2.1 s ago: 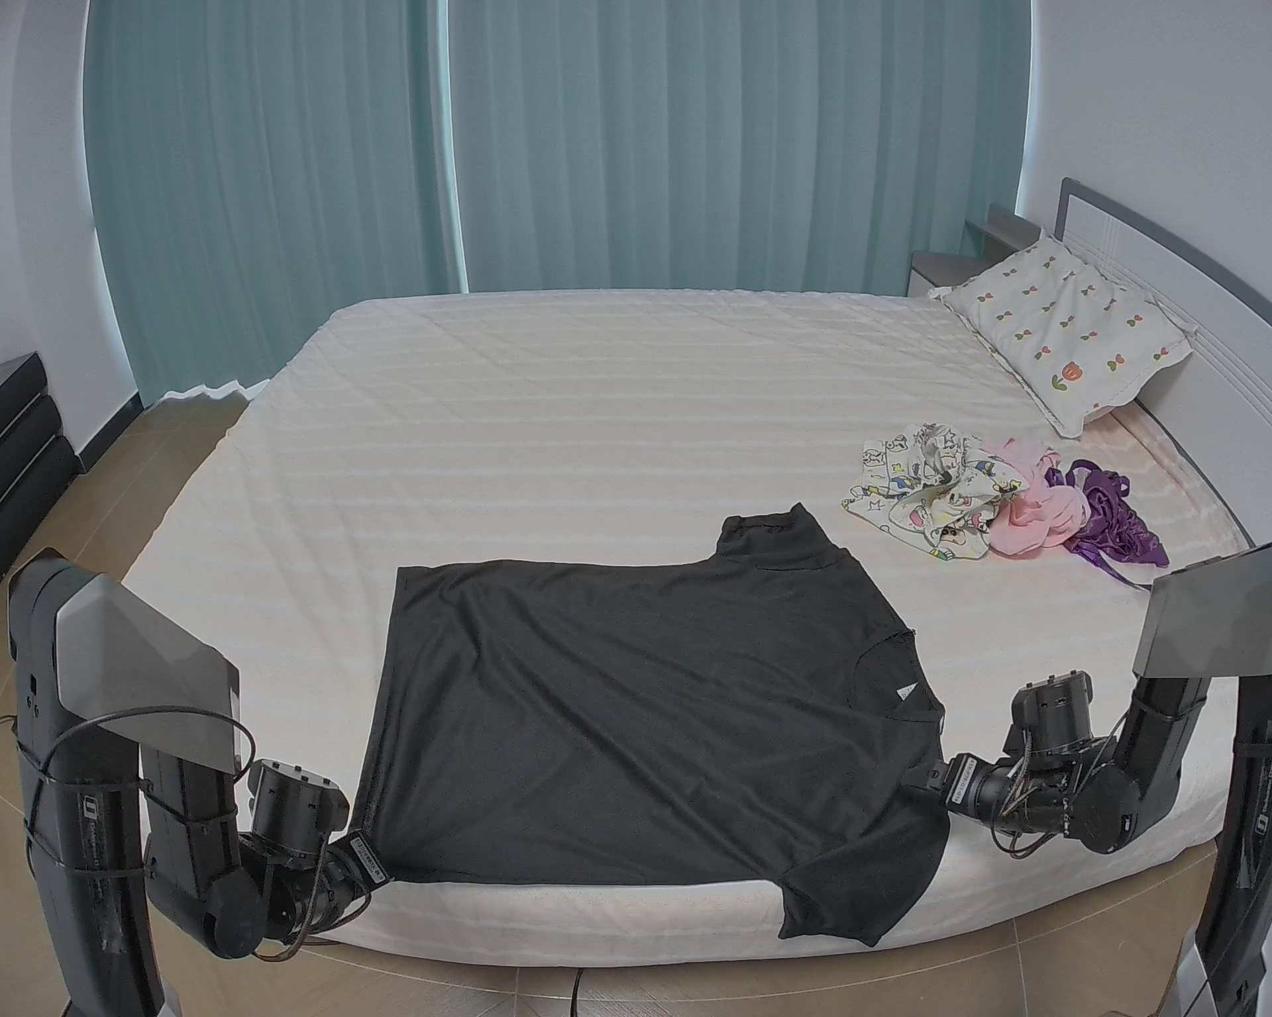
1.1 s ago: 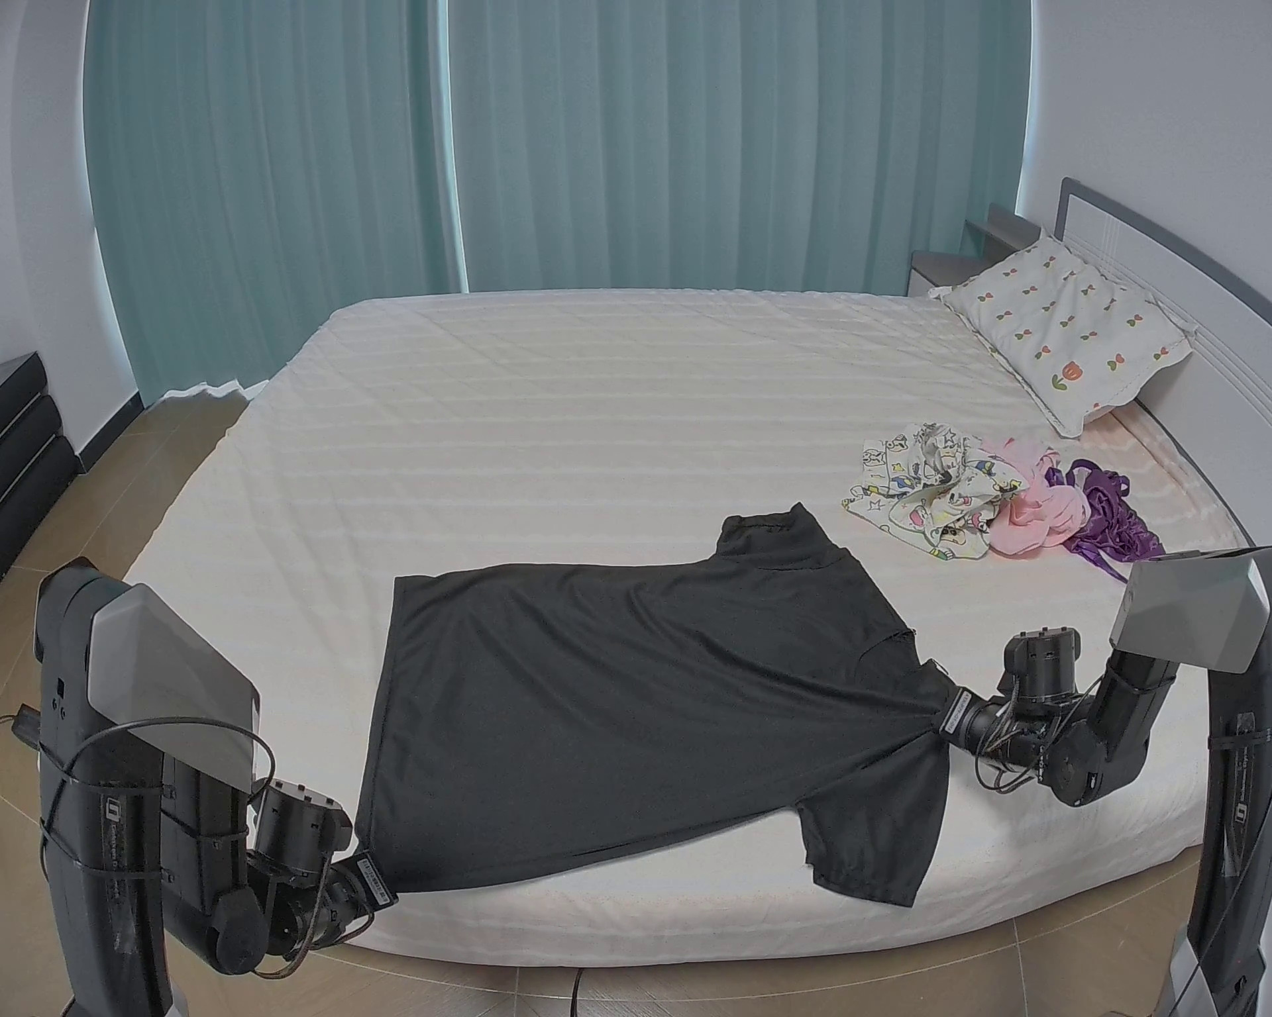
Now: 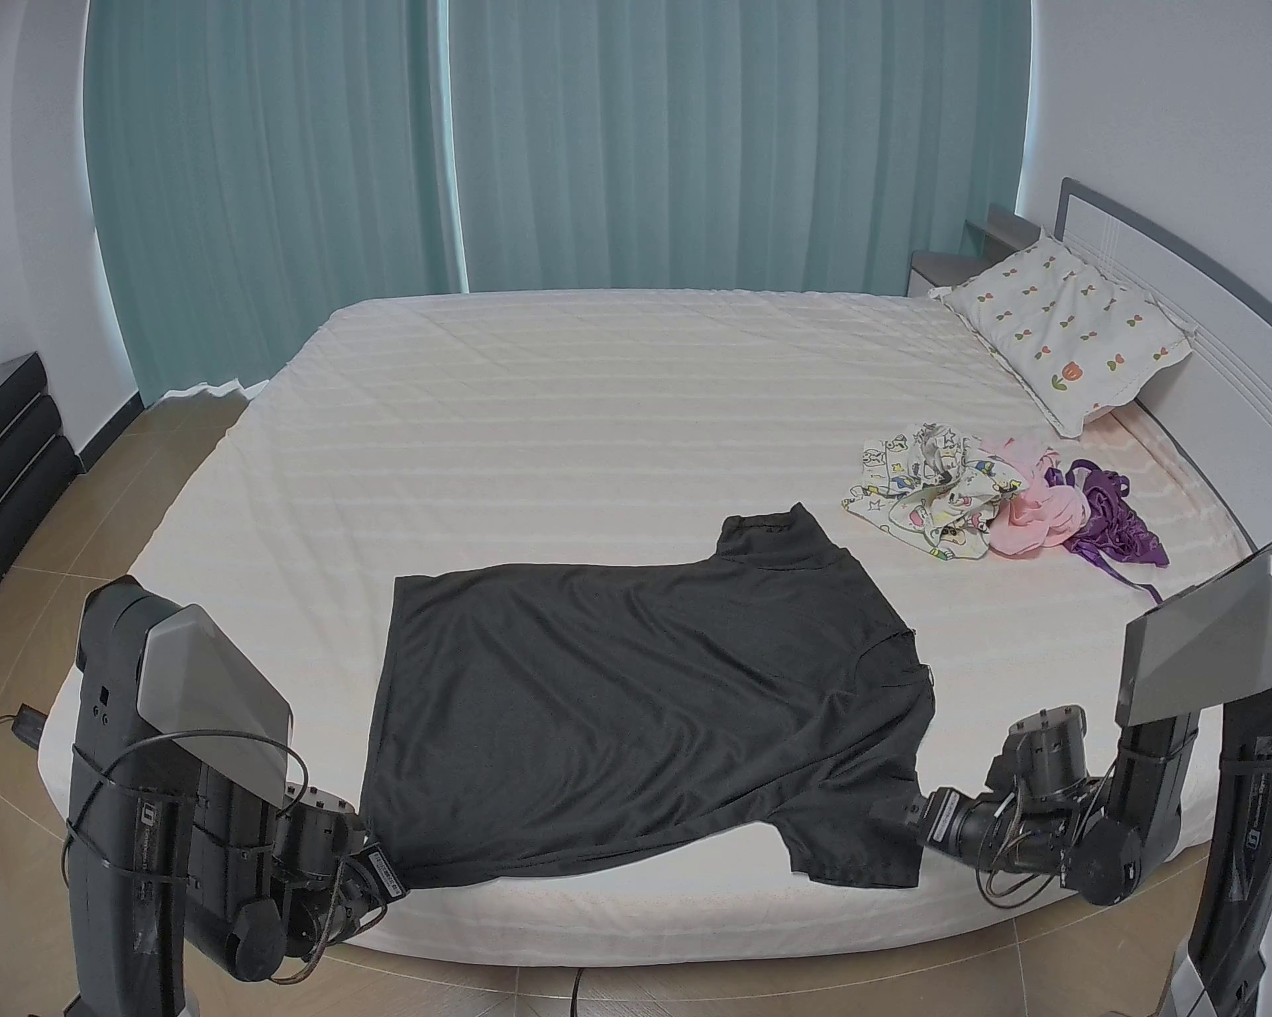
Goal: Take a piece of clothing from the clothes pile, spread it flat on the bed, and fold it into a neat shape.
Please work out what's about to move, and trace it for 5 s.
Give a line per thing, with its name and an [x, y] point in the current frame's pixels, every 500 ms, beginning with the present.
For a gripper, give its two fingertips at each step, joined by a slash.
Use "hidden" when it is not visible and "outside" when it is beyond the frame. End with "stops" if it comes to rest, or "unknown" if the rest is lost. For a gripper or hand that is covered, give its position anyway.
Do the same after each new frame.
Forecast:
robot's left gripper: [374, 871]/[378, 869] [374, 871]/[378, 869] [374, 870]/[379, 868] [366, 858]/[371, 856] [338, 825]/[343, 823] [327, 865]/[332, 865] [325, 905]/[331, 906] [329, 856]/[334, 856] [334, 773]/[339, 772] [350, 741]/[355, 740] [365, 731]/[370, 729]
robot's right gripper: [879, 804]/[940, 836] [862, 853]/[931, 875] [893, 867]/[897, 868] [940, 856]/[944, 858] [980, 882]/[983, 883] [997, 894]/[1001, 895] [1009, 905]/[1013, 906] [998, 836]/[1002, 837] [972, 734]/[976, 735] [947, 684]/[950, 686] [934, 674]/[938, 676]

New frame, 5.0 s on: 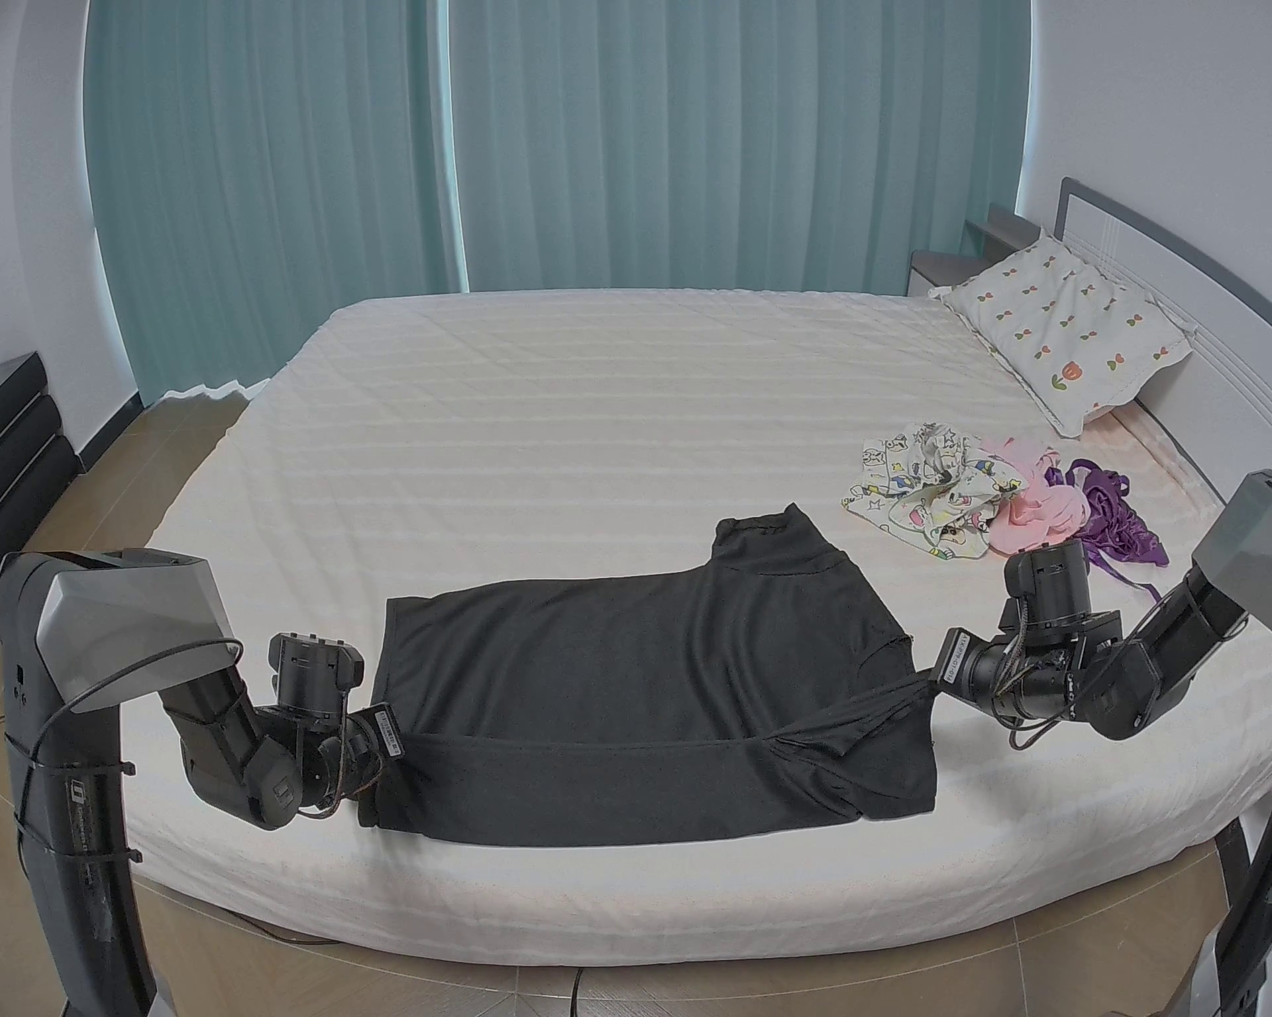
robot's left gripper: [365, 731]/[370, 729] [372, 728]/[378, 727] [318, 726]/[390, 695] [284, 748]/[350, 706] [297, 779]/[357, 726] [311, 790]/[367, 734] [311, 792]/[367, 736] [311, 794]/[367, 737] [312, 795]/[368, 739] [313, 794]/[369, 738] [331, 806]/[389, 752]
robot's right gripper: [934, 674]/[938, 676] [912, 665]/[915, 667] [910, 662]/[914, 665] [925, 732]/[928, 735] [896, 750]/[966, 780] [862, 723]/[927, 755] [885, 752]/[892, 755] [903, 706]/[906, 709] [884, 684]/[924, 714] [901, 698]/[952, 753] [865, 733]/[923, 786]

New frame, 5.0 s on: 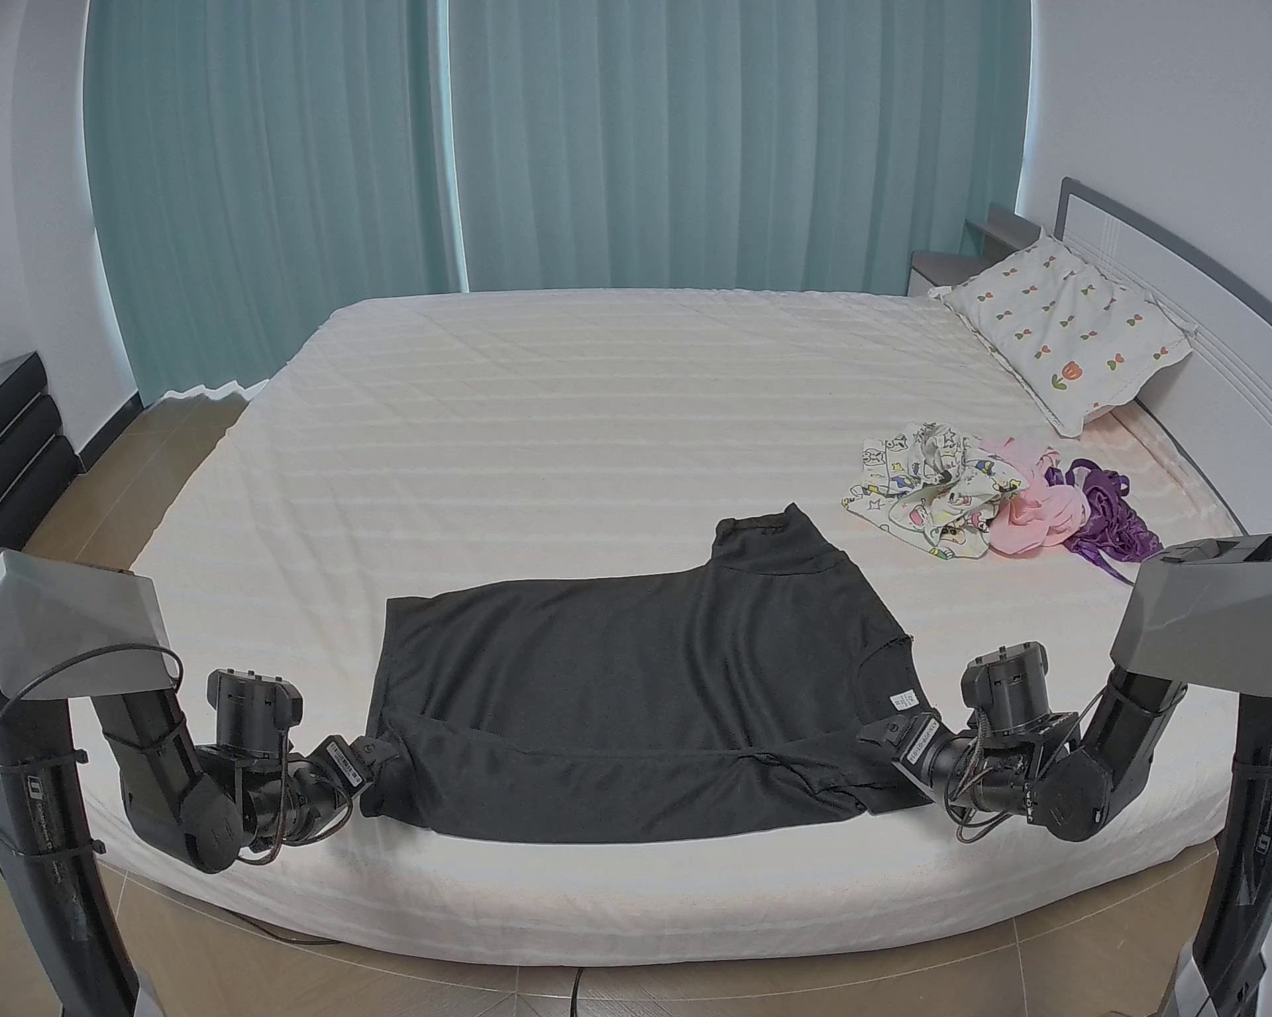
robot's left gripper: [331, 806]/[389, 752] [338, 812]/[405, 776] [375, 808]/[378, 806] [359, 820]/[363, 819] [318, 821]/[387, 785] [327, 733]/[395, 690] [362, 734]/[430, 698] [382, 721]/[386, 719] [379, 724]/[384, 721] stops
robot's right gripper: [865, 733]/[923, 786] [872, 736]/[928, 789] [874, 739]/[929, 792] [876, 737]/[931, 791] [878, 734]/[932, 788] [878, 729]/[933, 784] [878, 729]/[932, 783] [880, 703]/[941, 745] [850, 699]/[913, 730] [865, 722]/[887, 730] [894, 688]/[898, 689]

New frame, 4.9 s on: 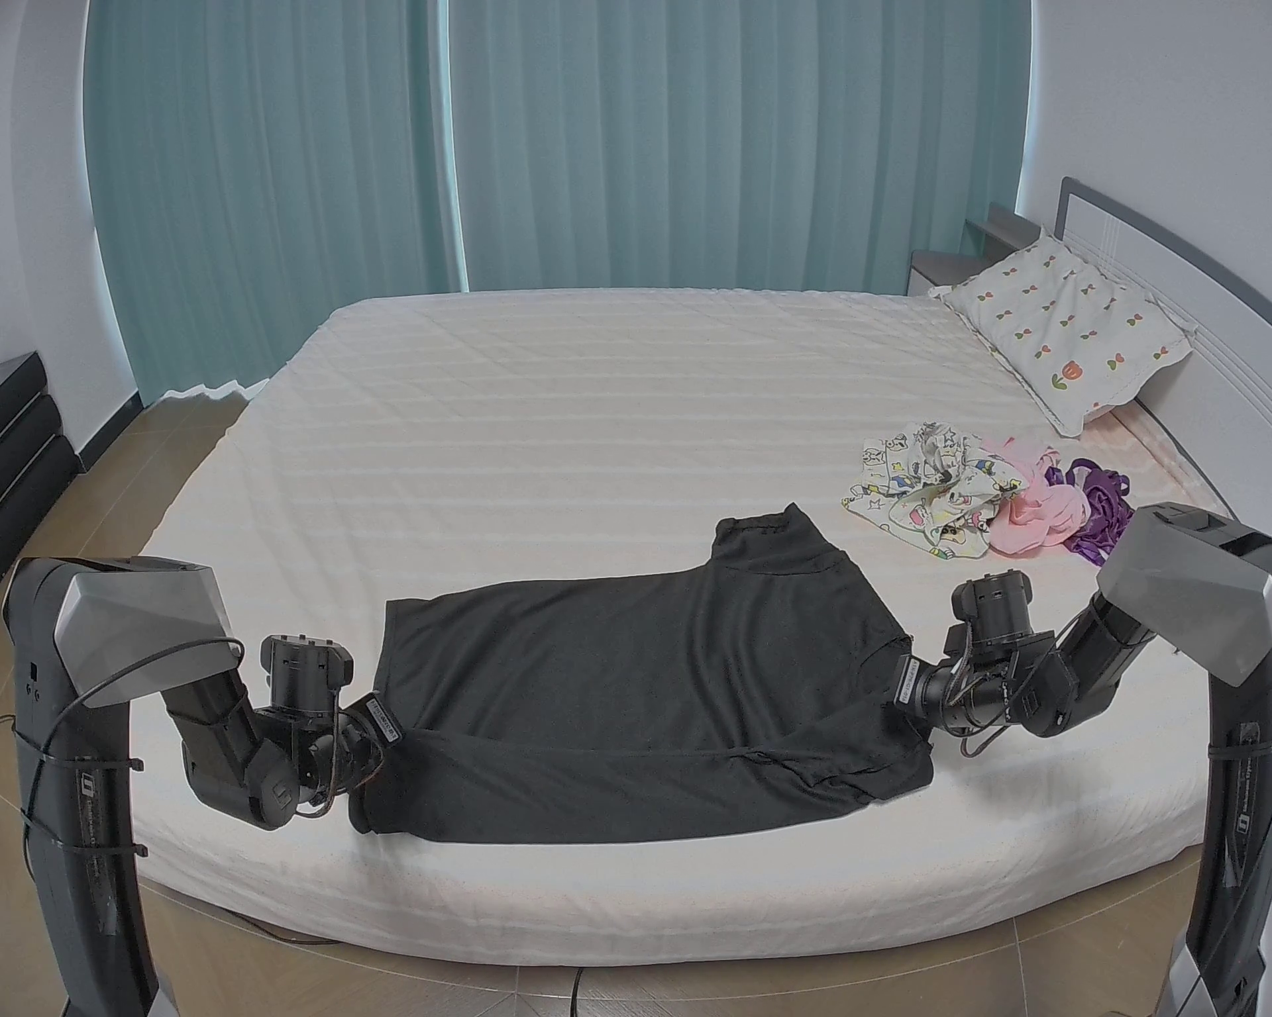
robot's left gripper: [375, 727]/[380, 724] [370, 728]/[374, 725] [362, 739]/[396, 718] [342, 741]/[395, 687] [332, 734]/[380, 678] stops
robot's right gripper: [887, 698]/[891, 700] [903, 680]/[906, 682] [868, 666]/[924, 705] [853, 679]/[908, 741] [828, 692]/[887, 749] [849, 714]/[869, 734] [871, 720]/[875, 723] [884, 716]/[888, 719] [879, 720]/[900, 739] [860, 718]/[936, 771] [851, 693]/[922, 727]

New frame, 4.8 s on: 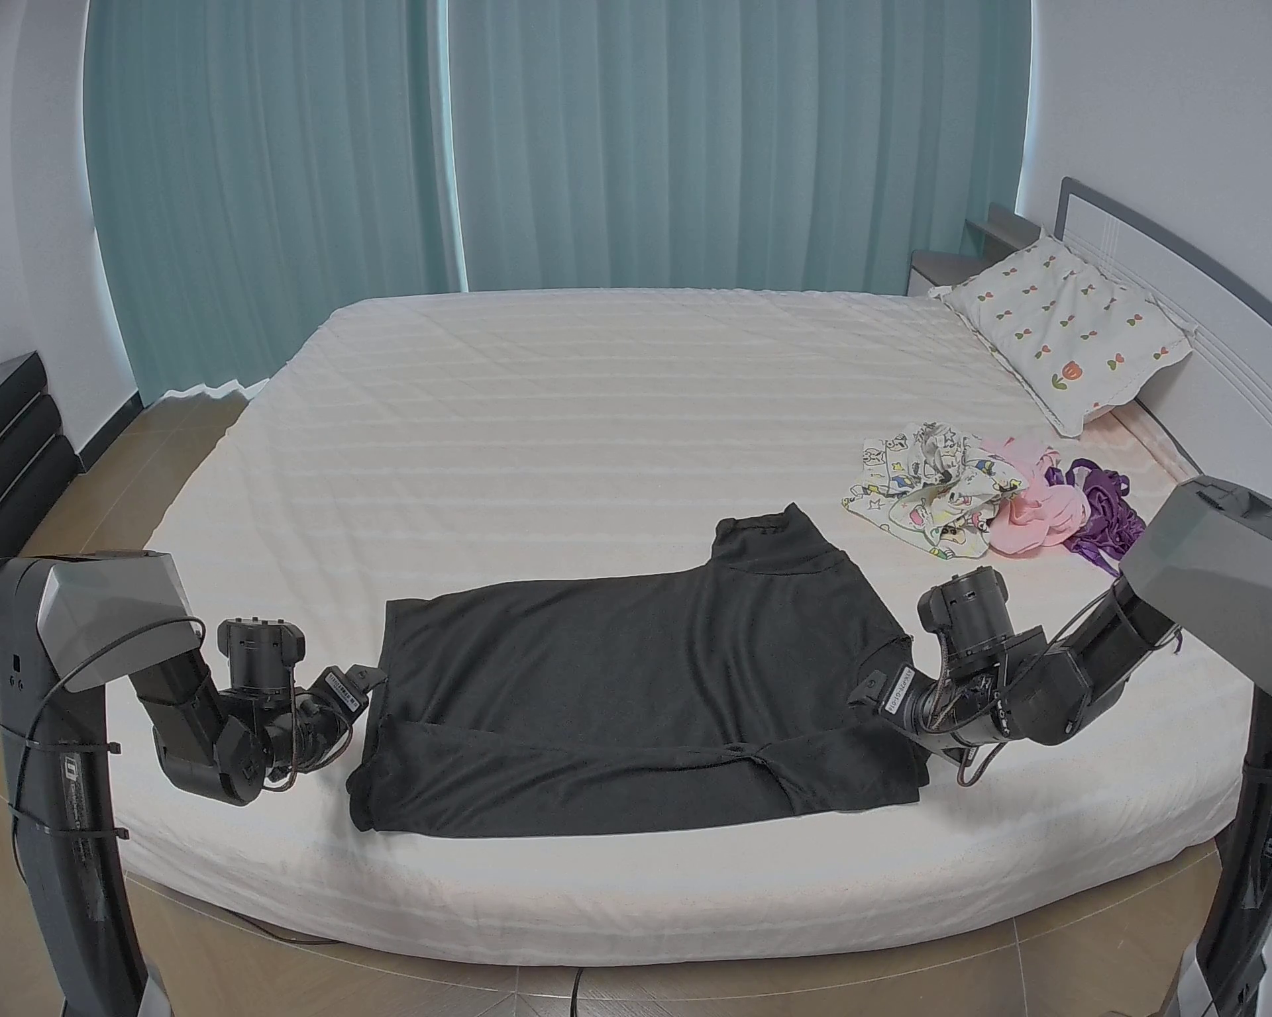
black T-shirt: [652, 693] [652, 693] [652, 692] [652, 691] [652, 691] [652, 691] [652, 691] [652, 691] [652, 691] [652, 691] [654, 729]
robot's left gripper: [331, 734]/[380, 678] [331, 734]/[380, 678] [332, 735]/[380, 678] [331, 734]/[380, 677] [335, 729]/[383, 673] [362, 728]/[420, 684] [385, 713]/[390, 709] [369, 720]/[373, 717] [343, 735]/[404, 694] [331, 716]/[387, 664] [330, 710]/[385, 656]
robot's right gripper: [856, 698]/[928, 742] [846, 700]/[913, 723] [854, 705]/[901, 720] [895, 692]/[898, 693] [898, 688]/[902, 689] [894, 690]/[897, 692] [890, 692]/[894, 693] [891, 691]/[895, 693] [868, 669]/[924, 700] [915, 618]/[959, 684] [924, 635]/[959, 708]

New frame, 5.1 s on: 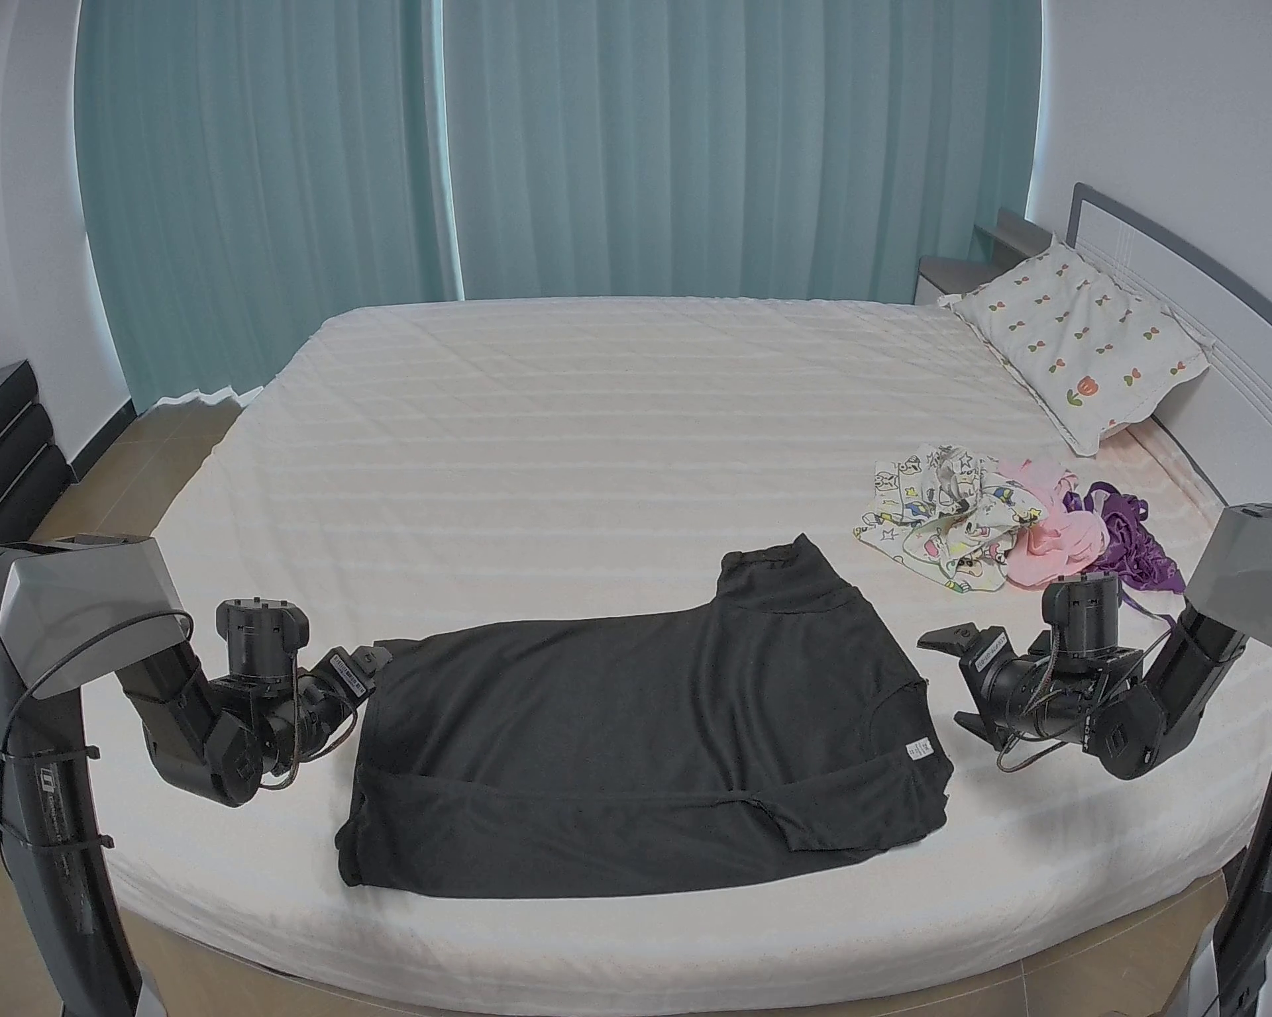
black T-shirt: [654, 739] [654, 757] [633, 761] [624, 769] [624, 793] stops
robot's left gripper: [330, 712]/[385, 658] [336, 717]/[391, 664] [339, 720]/[395, 667] [341, 719]/[397, 666] [323, 697]/[381, 650] [321, 694]/[377, 656] [325, 700]/[382, 668] [348, 685]/[352, 683] [339, 681]/[343, 678] stops
robot's right gripper: [923, 641]/[957, 713] [912, 665]/[948, 735] [911, 667]/[947, 737] [909, 671]/[946, 740] [907, 670]/[945, 739] [906, 676]/[944, 744] [900, 675]/[939, 742] [851, 607]/[906, 657] [805, 599]/[869, 623] [796, 619]/[832, 631] [830, 610]/[834, 612]

